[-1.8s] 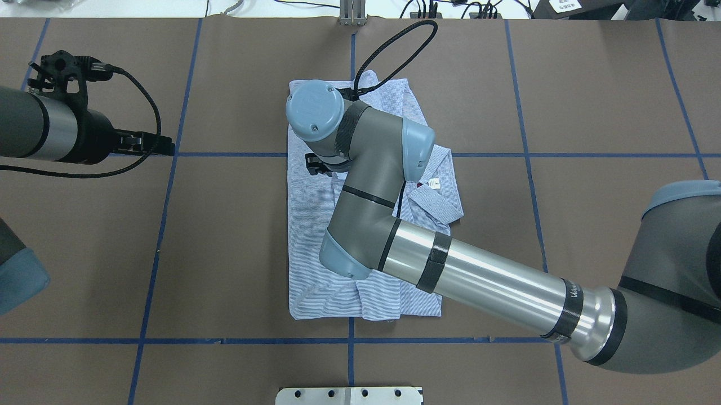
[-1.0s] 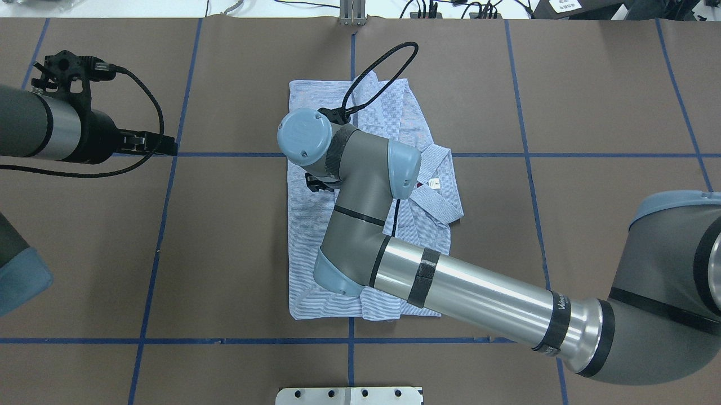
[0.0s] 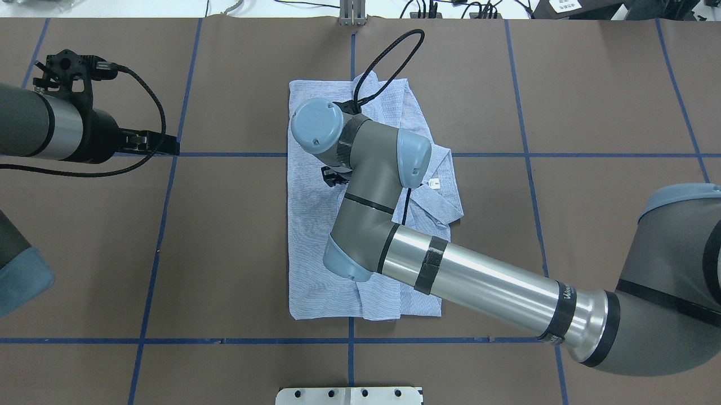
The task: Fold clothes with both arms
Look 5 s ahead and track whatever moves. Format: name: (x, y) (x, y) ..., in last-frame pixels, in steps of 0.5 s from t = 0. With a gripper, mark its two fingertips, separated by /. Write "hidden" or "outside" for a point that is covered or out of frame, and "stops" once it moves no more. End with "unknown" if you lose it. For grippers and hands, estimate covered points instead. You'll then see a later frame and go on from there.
robot's left gripper: (130, 146)/(177, 149) (133, 146)/(179, 149) (139, 144)/(185, 146) (147, 144)/(193, 144) (149, 145)/(194, 145) (153, 143)/(198, 144) (156, 144)/(200, 143) (157, 144)/(202, 144) (159, 145)/(203, 144) (163, 143)/(208, 142) (177, 150)/(221, 148)
robot's right gripper: (351, 182)/(388, 170) (366, 176)/(402, 162) (402, 171)/(438, 155) (449, 173)/(486, 155) (454, 164)/(492, 145) (423, 155)/(461, 137) (401, 156)/(437, 138) (399, 156)/(434, 137) (402, 157)/(436, 138) (415, 149)/(449, 130) (441, 151)/(476, 131)

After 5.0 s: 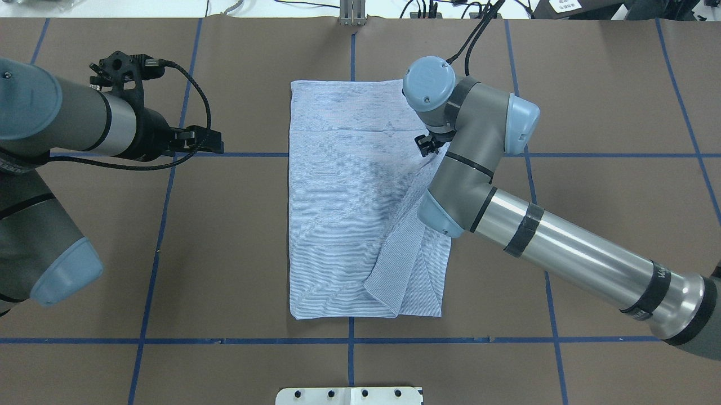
robot's right gripper: (439, 150)/(474, 130) (463, 152)/(498, 130) (447, 162)/(484, 141) (411, 214)/(454, 197) (383, 266)/(426, 247) (352, 290)/(391, 271) (362, 286)/(400, 266) (370, 285)/(408, 265) (367, 287)/(406, 268) (369, 289)/(407, 269) (376, 286)/(414, 267)

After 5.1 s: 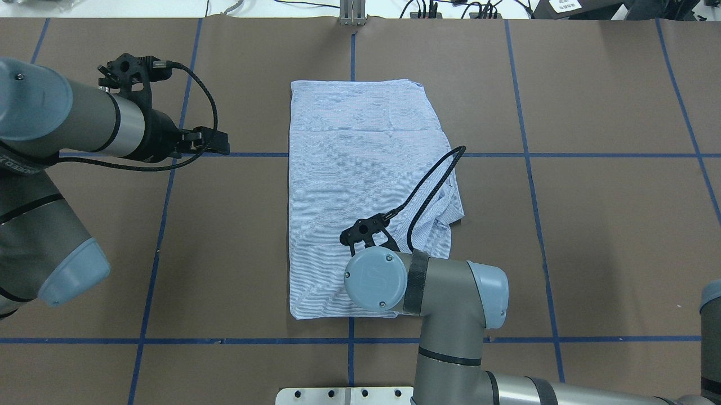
robot's right gripper: (377, 284)/(415, 265) (388, 279)/(427, 260) (392, 282)/(431, 263) (386, 282)/(419, 266) (396, 278)/(400, 276) (396, 278)/(397, 277) (416, 279)/(416, 279) (430, 286)/(432, 285) (431, 294)/(464, 284) (441, 298)/(486, 286) (452, 300)/(497, 288)

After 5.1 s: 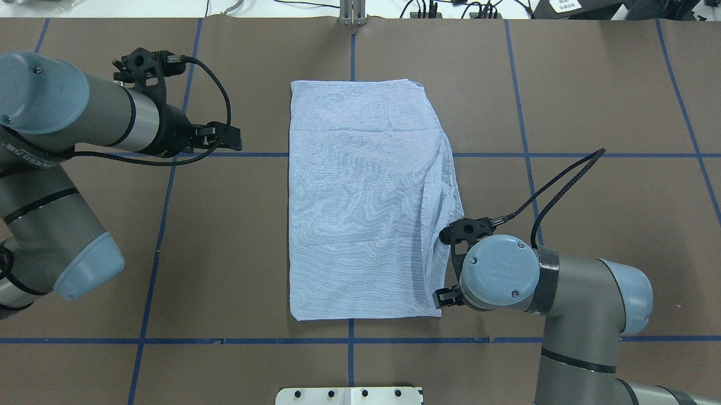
robot's left gripper: (195, 147)/(238, 145) (195, 147)/(239, 144) (196, 147)/(239, 144) (195, 148)/(239, 145) (195, 149)/(238, 146) (199, 146)/(242, 143) (204, 146)/(247, 142) (243, 203)/(286, 193) (280, 278)/(322, 263) (281, 310)/(322, 296) (287, 316)/(323, 304)
robot's right gripper: (453, 299)/(498, 288) (423, 277)/(469, 267) (405, 244)/(448, 235) (416, 241)/(458, 233) (453, 232)/(495, 225) (471, 231)/(515, 223) (457, 234)/(503, 227) (446, 239)/(496, 237) (442, 243)/(494, 244) stops

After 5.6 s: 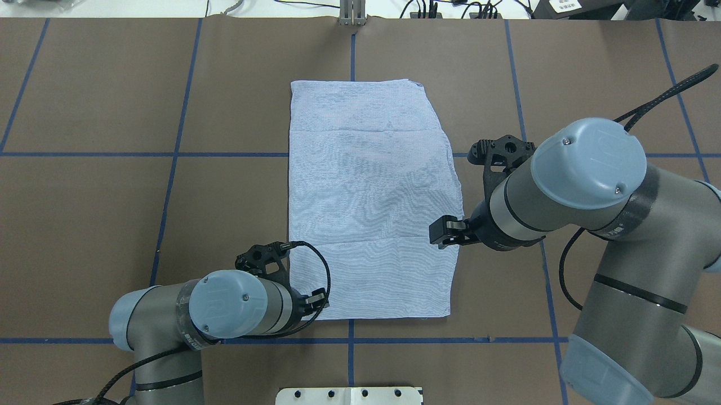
robot's left gripper: (291, 315)/(319, 305) (294, 312)/(316, 305) (294, 309)/(312, 303) (304, 304)/(304, 304) (306, 298)/(306, 298) stops
robot's right gripper: (442, 244)/(494, 244) (442, 244)/(494, 245) (442, 244)/(494, 245) (442, 244)/(494, 246) (426, 265)/(476, 275) (416, 283)/(461, 302) (415, 284)/(456, 307) (416, 291)/(456, 315) stops

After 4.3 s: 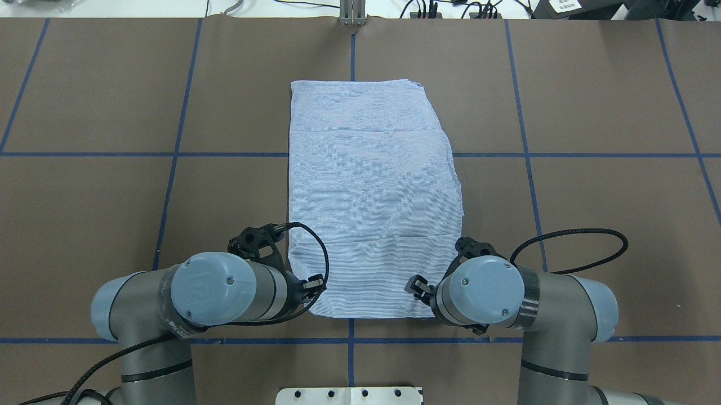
robot's right gripper: (420, 296)/(459, 319) (419, 296)/(457, 319) (417, 297)/(456, 320) (417, 298)/(454, 321) (419, 301)/(450, 319) (421, 302)/(446, 317) (426, 305)/(438, 313) (425, 306)/(436, 312) (415, 301)/(439, 315) stops

